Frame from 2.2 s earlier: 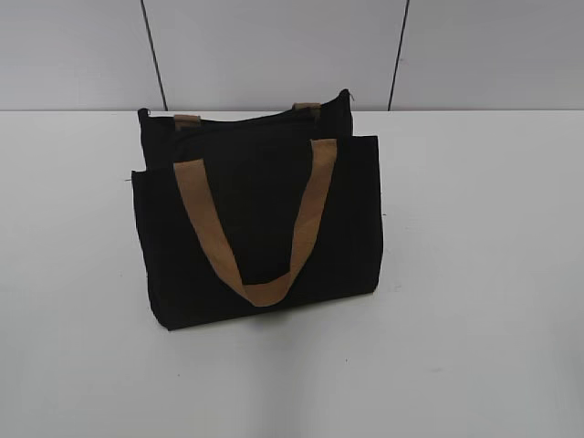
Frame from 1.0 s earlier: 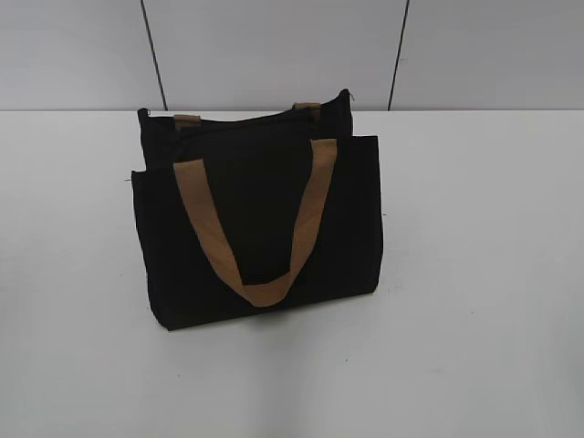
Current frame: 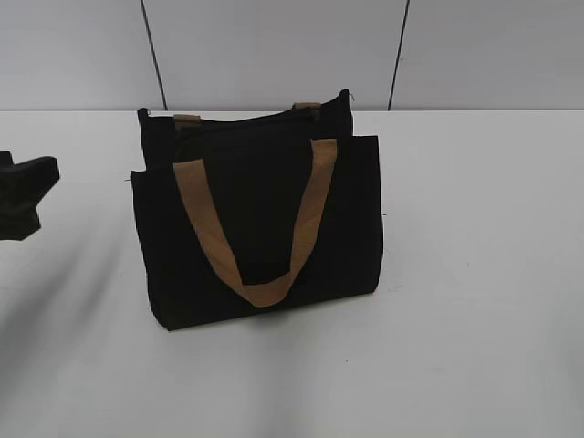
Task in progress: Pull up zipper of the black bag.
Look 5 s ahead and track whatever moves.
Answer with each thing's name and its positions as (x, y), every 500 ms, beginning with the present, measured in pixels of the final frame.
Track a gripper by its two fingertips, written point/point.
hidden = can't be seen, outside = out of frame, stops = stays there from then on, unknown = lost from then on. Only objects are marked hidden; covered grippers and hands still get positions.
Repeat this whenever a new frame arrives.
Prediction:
metal ring zipper pull: hidden hidden hidden hidden hidden hidden (126, 151) (126, 142) (126, 139) stops
robot's left gripper: (10, 162)/(49, 168) (84, 221)/(112, 229) (132, 244)/(155, 256) (137, 226)/(161, 239) (154, 225)/(174, 237) (166, 223)/(166, 223) (123, 141)/(124, 141) (81, 105)/(81, 105) (82, 104)/(82, 104) (93, 91)/(93, 91) (94, 90)/(94, 90)
robot's right gripper: outside outside outside outside outside outside outside outside outside (454, 196)/(478, 163) (252, 155)/(276, 125)

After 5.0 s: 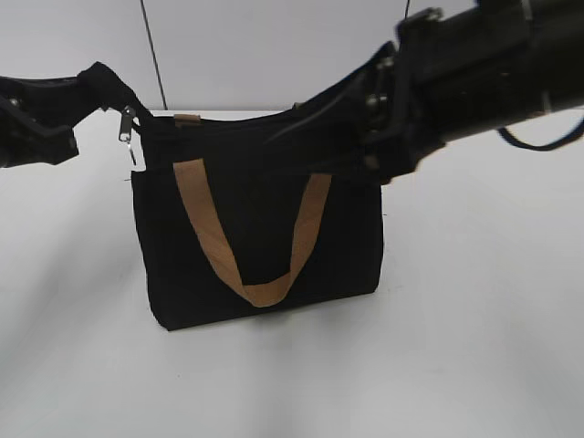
metal ring zipper pull: (128, 136) (128, 136) (128, 133) (134, 133) (142, 137) (153, 139) (208, 133) (263, 127) (318, 120) (315, 134) (314, 141)
robot's left gripper: (94, 90)/(94, 90) (94, 90)/(94, 90) (95, 80)/(95, 80) (99, 84)/(99, 84) (93, 127)/(93, 127) (71, 149)/(71, 149) (63, 151)/(63, 151) (57, 156)/(57, 156) (55, 157)/(55, 157) (34, 186)/(68, 184) outside/(33, 213)
robot's right gripper: (269, 153)/(293, 122) (130, 190)/(154, 163) (116, 178)/(141, 154) (122, 150)/(140, 139) (133, 158)/(133, 157) (154, 138)/(154, 138) (199, 132)/(200, 132) (270, 122)/(270, 122) (318, 116)/(318, 116) (331, 94)/(357, 95) (397, 108)/(432, 101)

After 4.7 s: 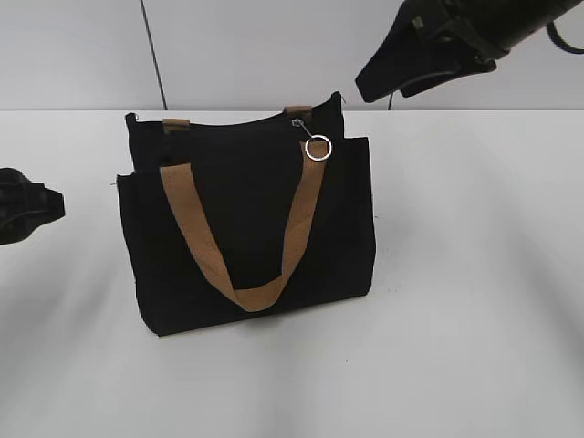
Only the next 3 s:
robot's left gripper: (25, 212)/(64, 206) outside outside outside stops
robot's right gripper: (362, 91)/(394, 88) (428, 125)/(466, 113) (545, 244)/outside outside stops

